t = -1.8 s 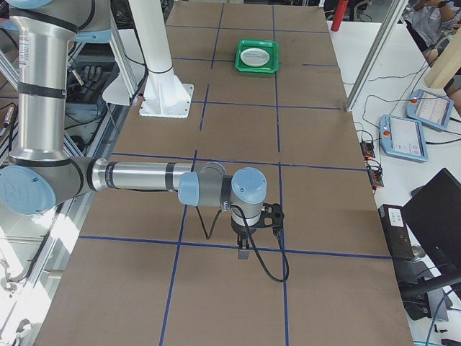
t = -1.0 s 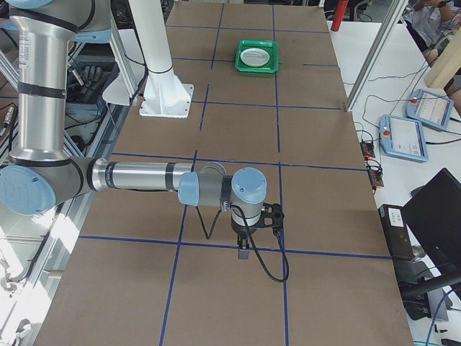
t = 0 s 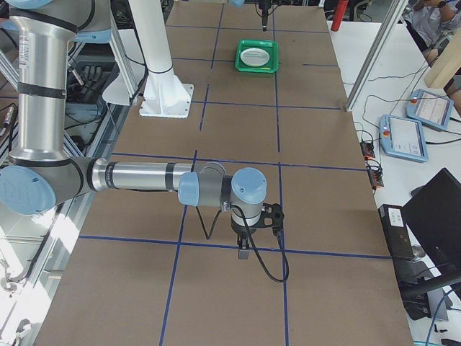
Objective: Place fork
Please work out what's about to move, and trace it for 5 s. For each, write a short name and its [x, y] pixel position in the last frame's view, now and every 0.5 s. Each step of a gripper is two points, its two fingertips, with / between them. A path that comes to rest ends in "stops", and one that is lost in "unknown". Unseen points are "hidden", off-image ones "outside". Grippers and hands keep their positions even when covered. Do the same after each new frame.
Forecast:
robot's left gripper: [264, 27]/[263, 33] [260, 43]/[259, 50] [256, 53]/[255, 60] [255, 55]/[254, 61] [254, 56]/[254, 62] [254, 57]/[254, 61] [254, 58]/[254, 60] [254, 58]/[254, 60] [254, 58]/[254, 60] [252, 53]/[252, 55] [251, 47]/[251, 48]

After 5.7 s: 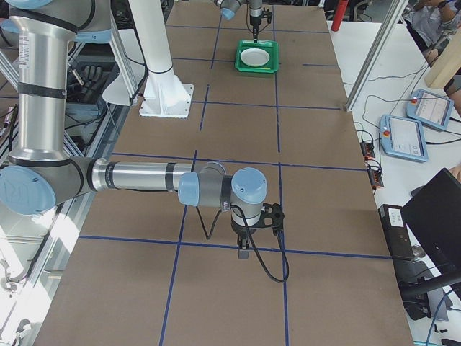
robot's left gripper: [254, 44]/[254, 45] [255, 47]/[255, 48] [256, 48]/[256, 49] [256, 48]/[256, 49] [254, 49]/[254, 51] [254, 48]/[254, 52] [255, 43]/[254, 50] [261, 32]/[260, 39] [270, 9]/[267, 16] outside outside

